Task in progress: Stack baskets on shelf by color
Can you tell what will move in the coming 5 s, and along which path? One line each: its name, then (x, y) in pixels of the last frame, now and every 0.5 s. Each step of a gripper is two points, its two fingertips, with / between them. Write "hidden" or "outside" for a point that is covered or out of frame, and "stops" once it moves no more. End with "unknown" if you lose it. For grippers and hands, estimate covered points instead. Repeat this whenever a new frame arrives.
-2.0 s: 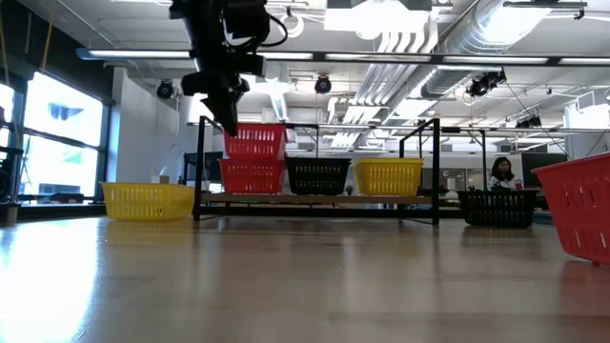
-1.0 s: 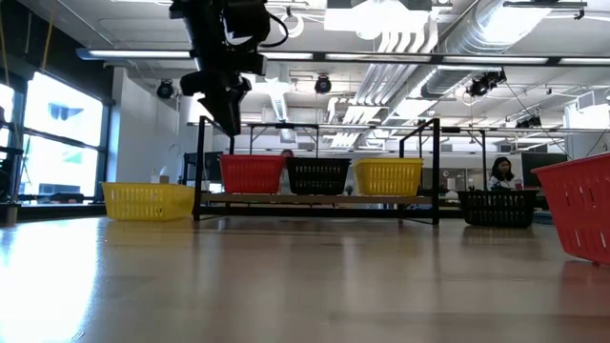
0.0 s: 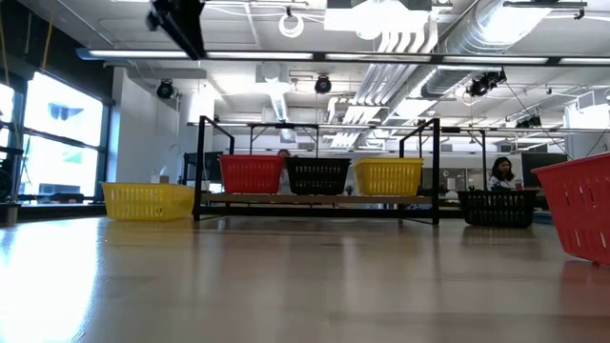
yellow plastic basket: (149, 201) (149, 201) (149, 201) (149, 201) (149, 201) (148, 200) (159, 166) (180, 103) (201, 40) (222, 64) (250, 73)
left gripper: (195, 60)/(203, 57) (150, 101)/(164, 104) (115, 145)/(134, 146) (105, 175)/(123, 173) (98, 194)/(115, 192) (102, 193)/(111, 192) (116, 159)/(120, 158) (136, 101)/(141, 100) (156, 44)/(161, 41) (172, 59)/(177, 56) (199, 72)/(205, 68)

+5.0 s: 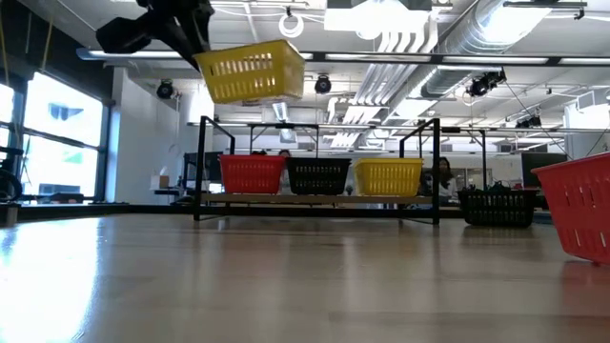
yellow plastic basket: (252, 73) (274, 62) (282, 67) (291, 73) (309, 77) (345, 76) (370, 57) (377, 60) (377, 91) (378, 115) (380, 131)
left gripper: (201, 72)/(207, 69) (223, 66)/(228, 61) (234, 65)/(240, 56) (244, 64)/(252, 51) (250, 72)/(262, 49) (254, 70)/(265, 54) (255, 71)/(265, 59) (254, 75)/(265, 65) stops
right gripper: outside (274, 16)/(278, 23) (287, 28)/(291, 34) (300, 39)/(303, 44) (318, 42)/(321, 47) (350, 44)/(353, 50) (373, 30)/(376, 36) (383, 40)/(385, 45) (386, 78)/(388, 83) (389, 104)/(392, 109) (392, 121)/(395, 125)

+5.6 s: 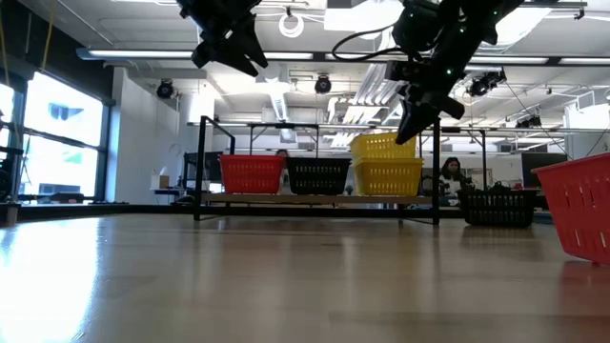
yellow plastic basket: (383, 152) (385, 160) (387, 169) stops
black plastic basket: (498, 208) (498, 208) (498, 208) (498, 208) (498, 208) (498, 208) (498, 208) (498, 208) (501, 208) (483, 192) (420, 137)
left gripper: (256, 76)/(267, 67) (258, 74)/(268, 65) (260, 72)/(269, 63) (263, 66)/(273, 58) (265, 61)/(276, 54) (268, 58)/(278, 50) (266, 60)/(277, 53) (265, 63)/(275, 55) (265, 63)/(275, 55) (259, 69)/(270, 62) (241, 81)/(253, 74)
right gripper: (396, 141)/(398, 145) (395, 132)/(398, 137) (394, 123)/(398, 129) (421, 115)/(426, 121) (462, 123)/(469, 128) (499, 151)/(509, 152) (507, 169)/(515, 171) (514, 188)/(520, 191) (526, 208)/(532, 212) (507, 194)/(513, 200) (440, 138)/(445, 143)

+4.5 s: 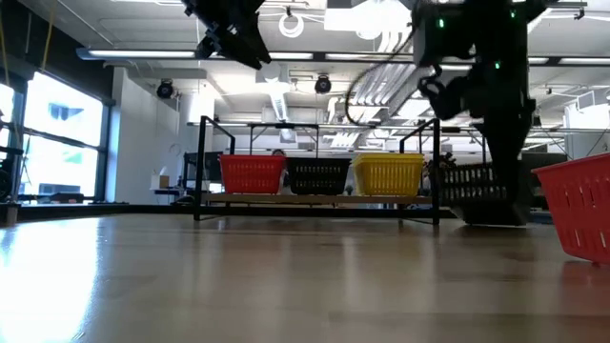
black plastic basket: (483, 192) (420, 137) (356, 81) (320, 52) (324, 64) (320, 111) (319, 141) (327, 150) (324, 150) (324, 158) (324, 163)
left gripper: (259, 69)/(270, 62) (241, 81)/(253, 74) (223, 94)/(236, 86) (213, 101)/(226, 93) (213, 102)/(226, 93) (213, 103)/(227, 94) (213, 103)/(227, 94) (213, 103)/(227, 94) (213, 103)/(227, 94) (213, 103)/(227, 94) (213, 99)/(226, 89)
right gripper: (507, 194)/(513, 200) (440, 138)/(445, 143) (373, 81)/(377, 86) (333, 54)/(337, 59) (335, 72)/(338, 76) (339, 112)/(342, 116) (339, 148)/(343, 151) (347, 155)/(351, 158) (343, 155)/(351, 157) (341, 147)/(349, 148) (376, 125)/(384, 127)

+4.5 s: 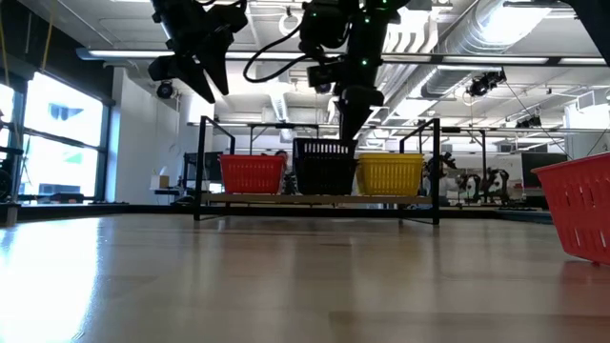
black plastic basket: (324, 158) (324, 163) (325, 168) (325, 173) stops
red plastic basket: (589, 208) (589, 208) (589, 208) (589, 208) (589, 208) (589, 208) (589, 208) (579, 196) (506, 151) (388, 103) (325, 92)
left gripper: (213, 103)/(227, 94) (213, 99)/(226, 89) (214, 95)/(224, 84) (215, 91)/(223, 79) (216, 90)/(224, 77) (215, 87)/(223, 74) (208, 75)/(216, 57) (218, 51)/(224, 29) (248, 21)/(252, 1) (262, 10)/(263, 0) (272, 12)/(273, 1)
right gripper: (341, 147)/(349, 148) (376, 125)/(384, 127) (411, 103)/(419, 106) (446, 81)/(454, 86) (544, 93)/(552, 97) outside outside outside (533, 120)/(541, 125) (418, 92)/(424, 97) (355, 90)/(359, 93)

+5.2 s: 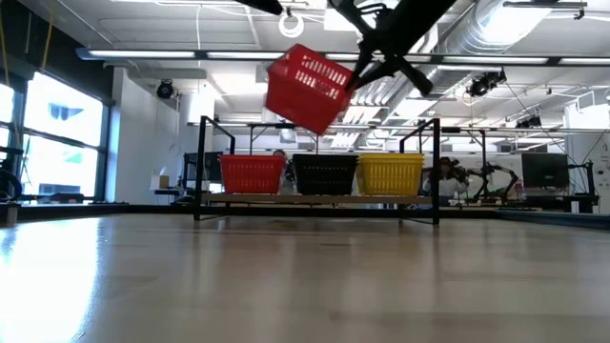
red plastic basket: (308, 89) (306, 104) (299, 104) (292, 103) (285, 103) (268, 93) (259, 96) (261, 110) (258, 126) (258, 143) (257, 156)
left gripper: (279, 13)/(279, 3) (281, 89)/(291, 78) (282, 94)/(290, 85) (284, 99)/(289, 91) (285, 104)/(288, 98) (273, 91)/(275, 86) (263, 85)/(266, 81) (262, 100)/(265, 96) (258, 117)/(261, 113) (258, 137)/(261, 133) (258, 148)/(261, 144)
right gripper: (345, 90)/(349, 92) (341, 100)/(345, 103) (337, 98)/(344, 103) (334, 95)/(342, 102) (330, 92)/(341, 102) (351, 42)/(365, 56) (380, 21)/(390, 35) (383, 28)/(393, 42) stops

